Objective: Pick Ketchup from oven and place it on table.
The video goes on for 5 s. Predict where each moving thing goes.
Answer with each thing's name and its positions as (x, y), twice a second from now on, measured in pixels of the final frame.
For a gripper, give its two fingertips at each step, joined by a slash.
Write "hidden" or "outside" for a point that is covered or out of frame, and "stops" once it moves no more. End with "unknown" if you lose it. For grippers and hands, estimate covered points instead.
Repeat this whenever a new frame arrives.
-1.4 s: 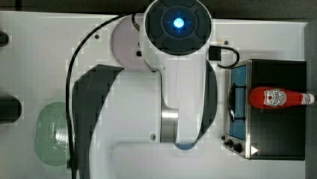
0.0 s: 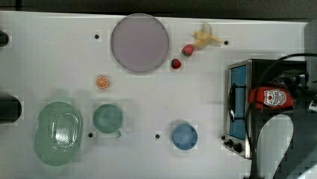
red ketchup bottle: (279, 98) (279, 98) hidden hidden hidden hidden hidden hidden (168, 78) (175, 83) (178, 88)
gripper: (290, 119)/(284, 86) (298, 124)/(295, 94) (286, 103)/(287, 76) (273, 111)/(272, 87) (275, 107)/(275, 89) (285, 105)/(283, 86) (257, 99)/(249, 77) (176, 78)/(161, 60) (162, 101)/(149, 88) (177, 109)/(168, 96) (173, 110)/(160, 94)

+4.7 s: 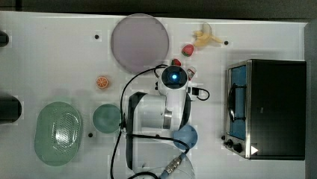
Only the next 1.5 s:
gripper: (175, 106)/(165, 94) (173, 109)/(160, 93) (174, 89)/(158, 70) (171, 64)/(146, 37)

